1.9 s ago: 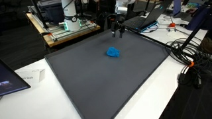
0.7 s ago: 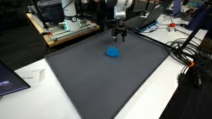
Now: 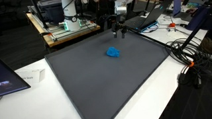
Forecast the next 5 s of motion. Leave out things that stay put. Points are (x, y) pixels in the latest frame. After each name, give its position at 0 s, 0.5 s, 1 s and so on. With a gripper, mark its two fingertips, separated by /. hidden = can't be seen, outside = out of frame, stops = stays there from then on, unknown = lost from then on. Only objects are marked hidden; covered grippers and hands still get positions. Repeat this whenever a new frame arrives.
gripper: (115, 38)/(122, 38) (117, 33)/(123, 35) (120, 36)/(124, 37) (122, 37)/(125, 36) (120, 42)/(122, 39) (120, 44)/(121, 40) (122, 45)/(122, 40) (122, 46)/(122, 41) (121, 50)/(120, 43) (122, 50)/(121, 41) (120, 51)/(120, 42)

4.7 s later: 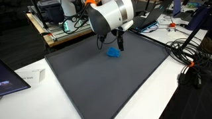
gripper: (121, 50)/(121, 41) (119, 52)/(119, 43) (117, 54)/(117, 45) (115, 54)/(116, 45) (116, 53)/(117, 44) (117, 53)/(117, 44) (117, 52)/(117, 43) (118, 52)/(116, 42) (118, 50)/(117, 41) (114, 50)/(114, 40) (110, 48)/(111, 39)

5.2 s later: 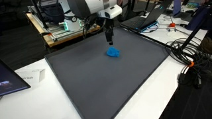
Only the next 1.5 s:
gripper: (111, 44)/(112, 36) (107, 37)/(110, 29) (105, 30)/(110, 24) (106, 26)/(113, 22)

